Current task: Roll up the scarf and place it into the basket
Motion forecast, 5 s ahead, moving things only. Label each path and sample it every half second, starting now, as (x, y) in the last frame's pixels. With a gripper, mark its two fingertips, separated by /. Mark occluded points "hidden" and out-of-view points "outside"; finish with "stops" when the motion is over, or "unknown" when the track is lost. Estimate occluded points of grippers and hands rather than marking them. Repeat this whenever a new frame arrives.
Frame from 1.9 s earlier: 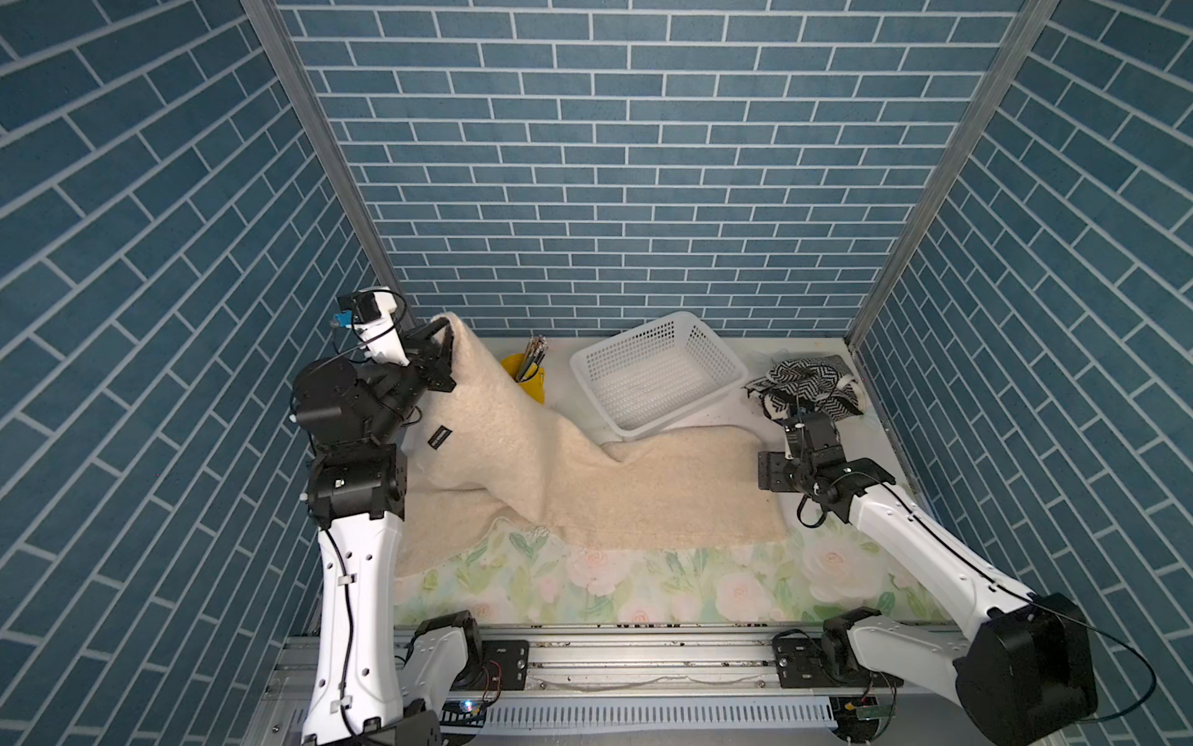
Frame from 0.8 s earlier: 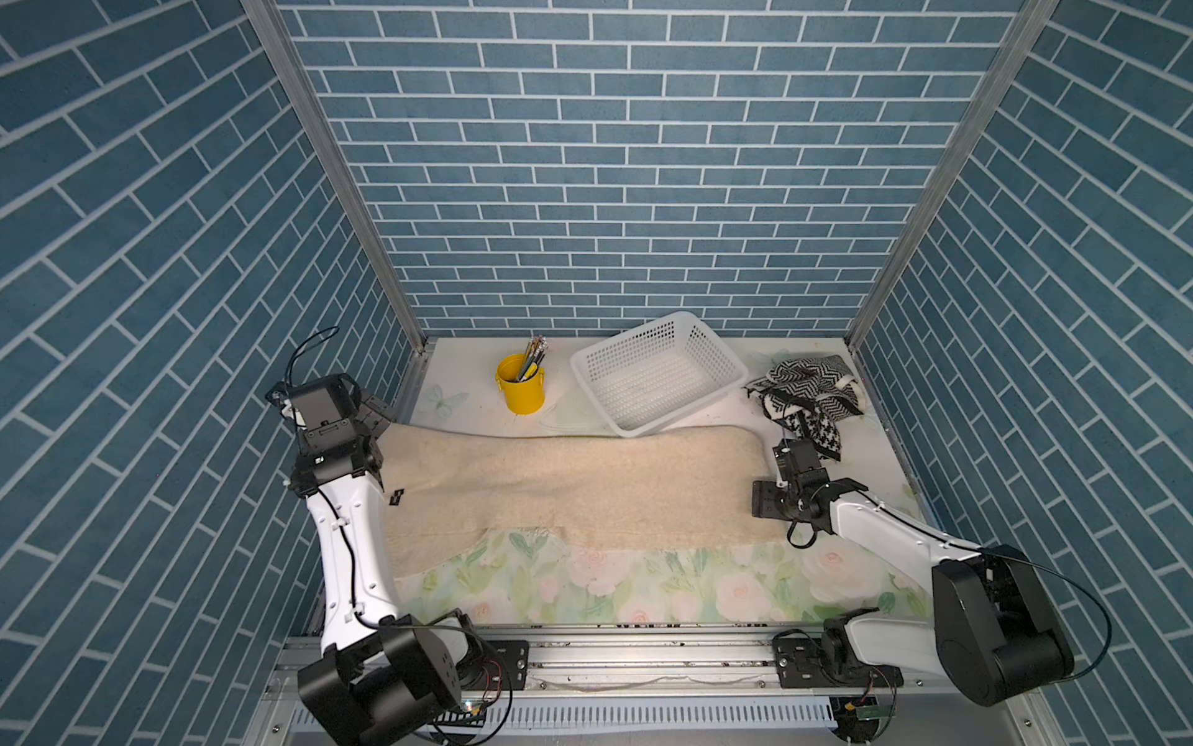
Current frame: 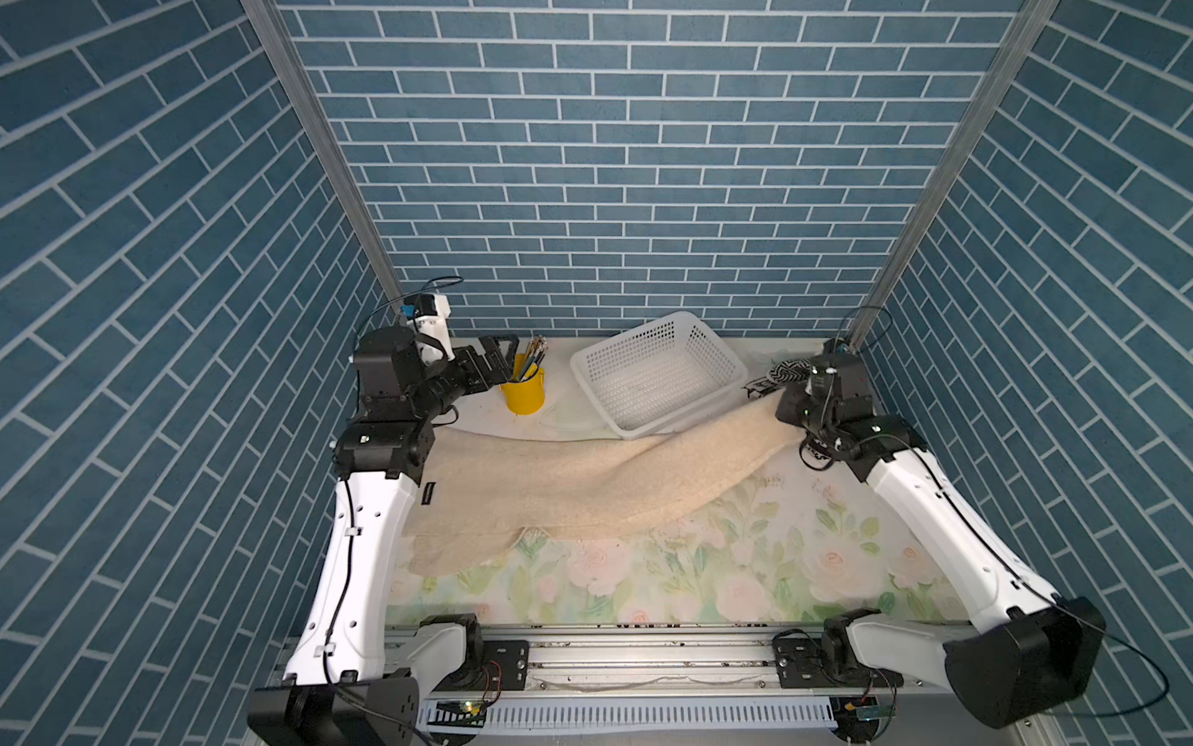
beige scarf: (569, 479) (522, 490) (537, 492) (546, 492) (550, 492) (550, 492) (550, 492) (559, 489) (582, 476) (541, 453) (477, 414)
robot's left gripper: (473, 348)/(516, 338) (448, 348)/(493, 334) (568, 424)/(604, 425) (632, 489)/(662, 499) (676, 498)/(702, 514) (677, 513)/(699, 527) (681, 539)/(691, 547) (675, 463)/(676, 464) (622, 374)/(622, 374) (541, 272)/(542, 272) (391, 204)/(392, 204)
robot's right gripper: (789, 391)/(790, 391) (636, 538)/(637, 537) (722, 519)/(723, 518) (762, 524)/(763, 524) (753, 521)/(754, 521) (755, 522)/(756, 522) (757, 520)/(758, 520) (763, 501)/(764, 502) (742, 445)/(743, 444) (595, 423)/(596, 422) (493, 363)/(494, 362)

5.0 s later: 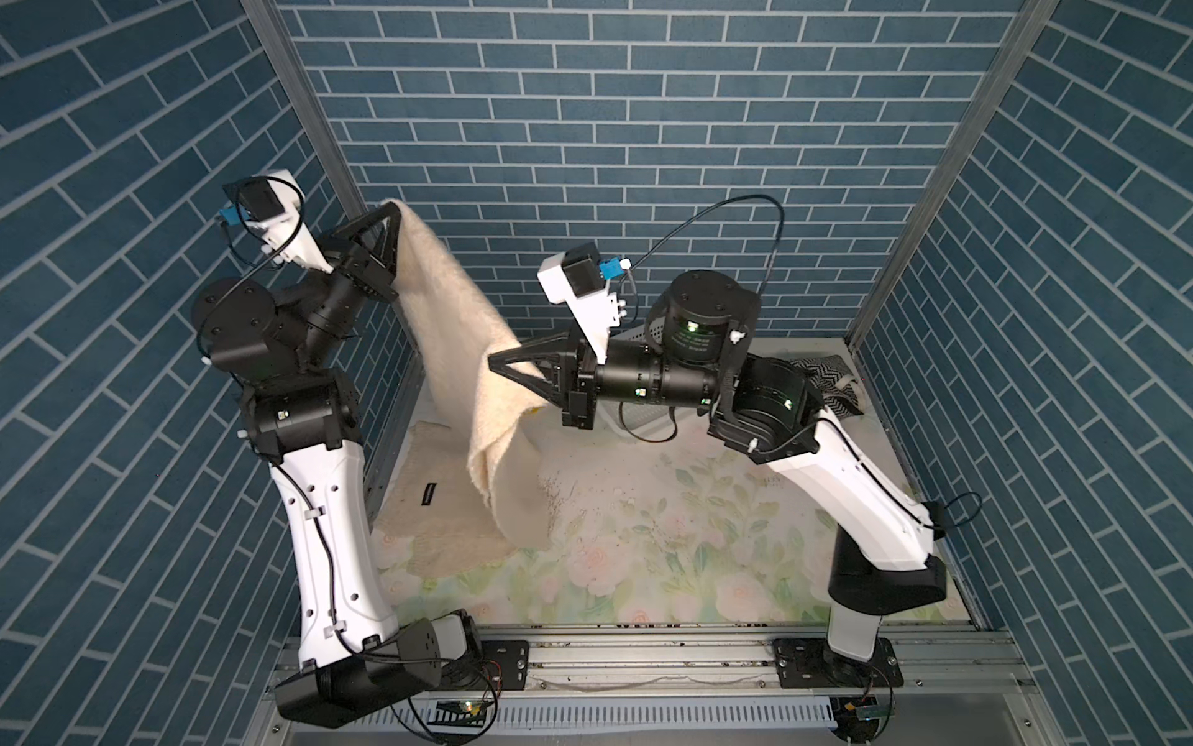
beige scarf: (477, 414) (459, 380) (429, 403) (607, 448) (667, 500) (693, 496) (675, 505) (659, 513) (651, 515) stops
robot's left gripper: (391, 205)/(392, 205) (284, 126)/(286, 126) (228, 200)/(229, 199) (603, 223)/(603, 223) (781, 334)/(781, 334) (795, 326)/(795, 326) (779, 326)/(790, 330) (641, 296)/(657, 291) (463, 415)/(492, 388) (442, 532)/(465, 496) (451, 570)/(471, 537)
robot's right gripper: (493, 363)/(494, 362) (541, 300)/(541, 297) (437, 407)/(438, 405) (788, 367)/(789, 366) (836, 491)/(837, 491) (918, 491)/(918, 492) (893, 489)/(905, 504) (821, 454)/(848, 469) (616, 483)/(637, 467) (550, 542)/(562, 516) (611, 514)/(626, 494)

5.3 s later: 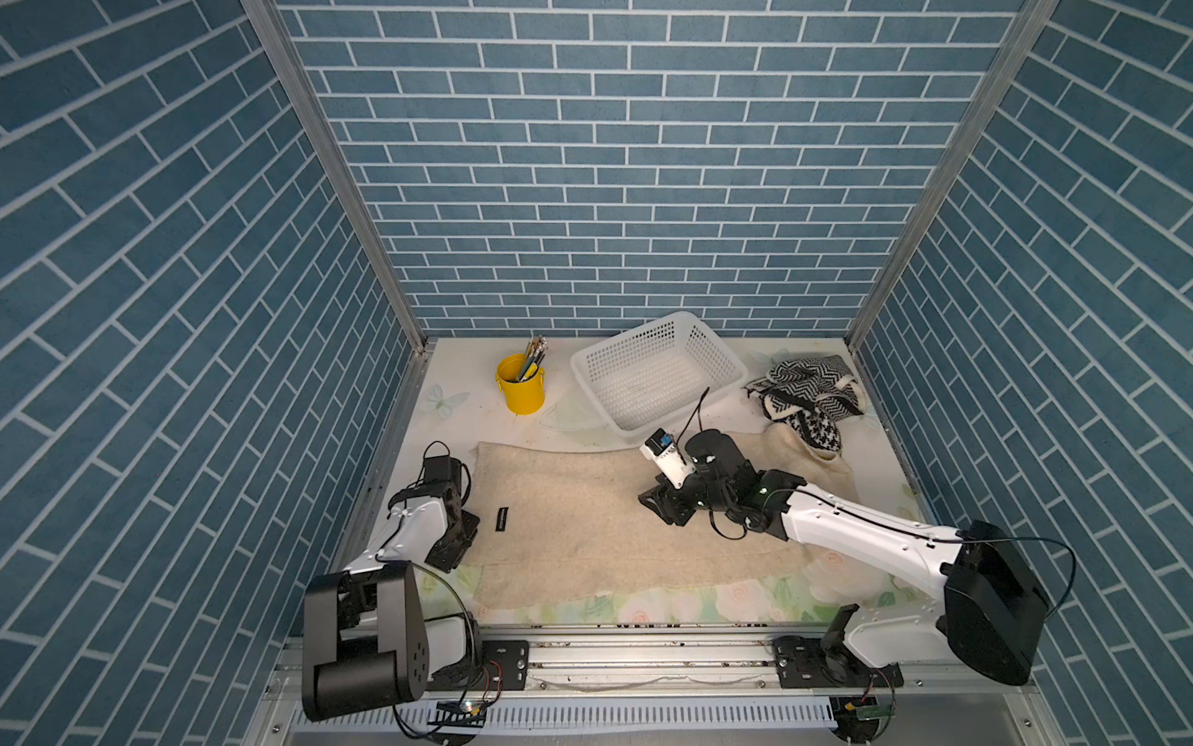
robot's left gripper: (456, 562)/(463, 550) (495, 534)/(496, 533) (535, 472)/(535, 470) (557, 506)/(558, 505) (512, 590)/(513, 589) (507, 572)/(508, 571) (496, 551)/(496, 550) (487, 518)/(487, 517) (500, 461)/(501, 459) (507, 430)/(507, 429) (498, 419)/(499, 418)
robot's right gripper: (641, 499)/(658, 481) (661, 491)/(679, 475) (670, 483)/(689, 469) (670, 483)/(689, 469) (698, 465)/(721, 456) (733, 490)/(758, 488) (743, 487)/(743, 486) (727, 482)/(744, 479) (601, 540)/(622, 511) (579, 542)/(604, 507) (662, 478)/(664, 477)

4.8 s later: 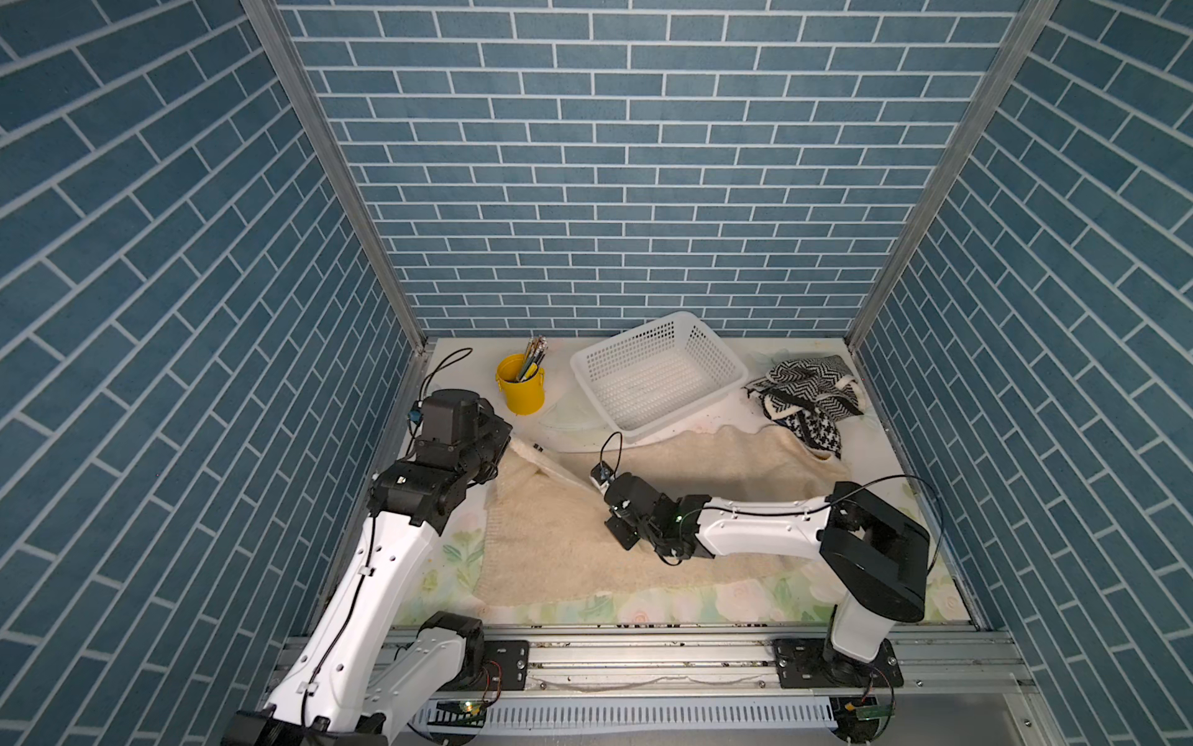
robot's left gripper: (503, 428)/(503, 426) (511, 396)/(512, 395) (487, 425)/(488, 424) (489, 533)/(490, 531) (476, 558)/(476, 556) (467, 529)/(483, 489) (534, 463)/(558, 436) (506, 487)/(524, 455) (455, 482)/(475, 450) (479, 477)/(506, 448) (485, 503)/(509, 472)
robot's right gripper: (616, 506)/(620, 502) (684, 453)/(684, 453) (682, 455)/(682, 454) (661, 553)/(661, 552) (659, 582)/(662, 572) (675, 506)/(698, 486) (800, 470)/(834, 481) (808, 478)/(840, 493) (815, 473)/(849, 490) (816, 488)/(848, 507) (794, 485)/(821, 499)

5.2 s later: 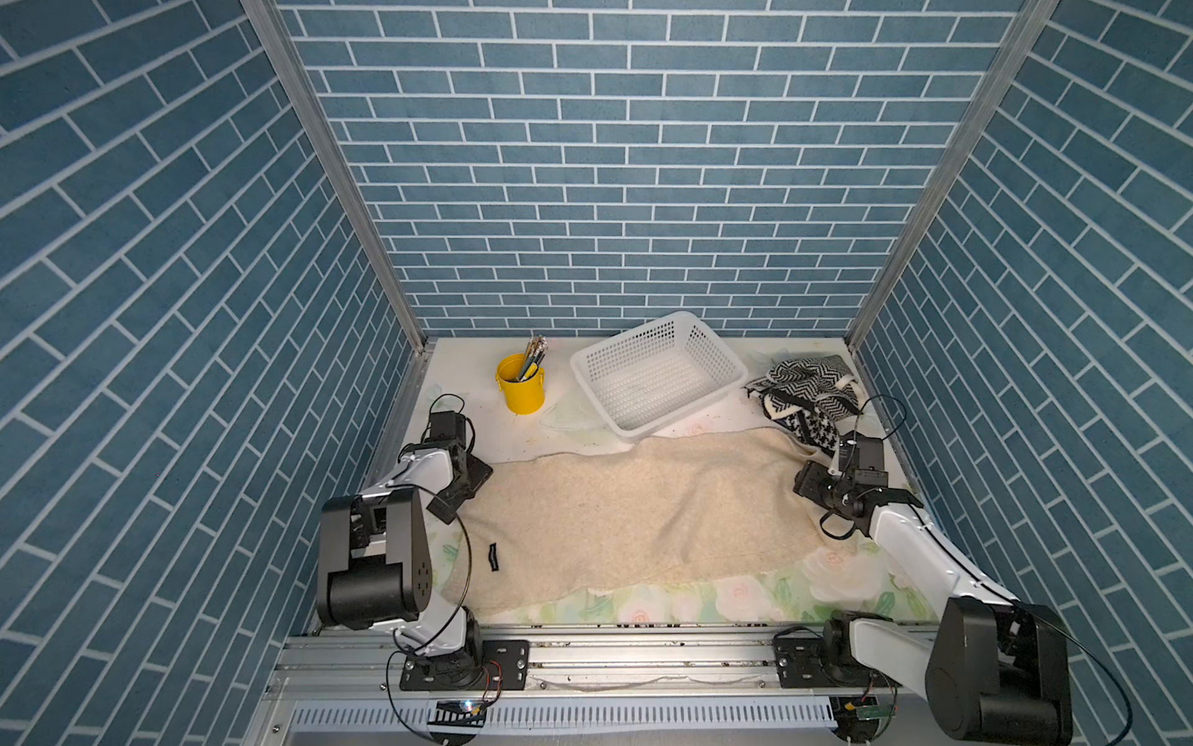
beige scarf: (639, 517) (639, 517) (639, 517) (639, 517) (643, 517) (633, 510) (624, 505) (624, 505) (643, 508) (665, 511) (638, 508)
robot's left gripper: (449, 512)/(476, 480) (417, 500)/(447, 470) (457, 479)/(491, 453) (480, 535)/(513, 505) (492, 561)/(520, 528) (452, 530)/(476, 500) (440, 503)/(468, 475) (468, 456)/(502, 433) (473, 454)/(509, 434) (480, 450)/(517, 431) (475, 423)/(513, 402)
robot's right gripper: (798, 477)/(826, 492) (796, 488)/(827, 503) (809, 478)/(841, 493) (785, 463)/(819, 472) (783, 468)/(816, 477) (786, 467)/(819, 476) (787, 476)/(819, 487) (785, 493)/(816, 504) (829, 506)/(830, 507) (885, 495)/(886, 496) (785, 425)/(786, 425)

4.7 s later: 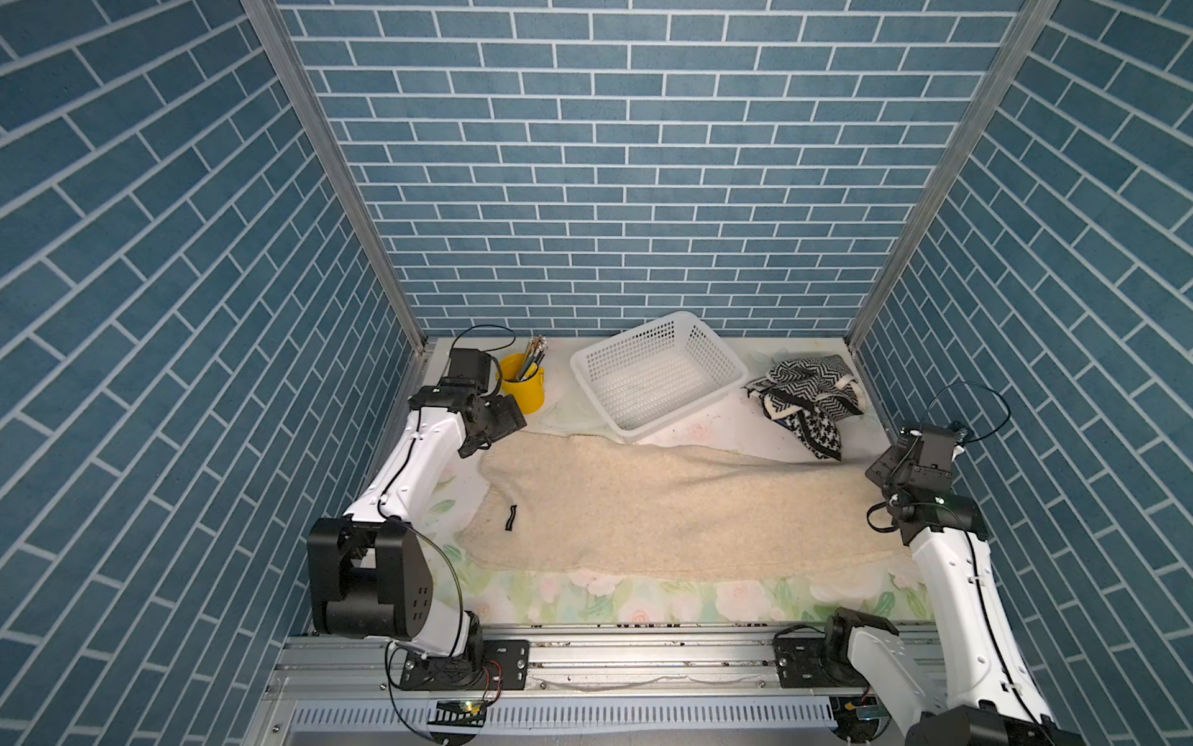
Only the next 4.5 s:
beige scarf: (673, 513) (615, 505) (597, 509) (585, 511) stops
robot's left gripper: (480, 440)/(518, 421) (443, 419)/(485, 390) (388, 425)/(425, 386) (386, 433)/(423, 394) (439, 451)/(474, 417) (499, 454)/(530, 428) (494, 445)/(526, 420) stops
robot's right gripper: (905, 470)/(906, 471) (692, 426)/(694, 425) (550, 448)/(550, 447) (490, 477)/(504, 471) (574, 450)/(601, 443) (558, 494)/(583, 485) (537, 501)/(541, 498) (543, 518)/(560, 504) (535, 500)/(547, 490) (565, 501)/(565, 501)

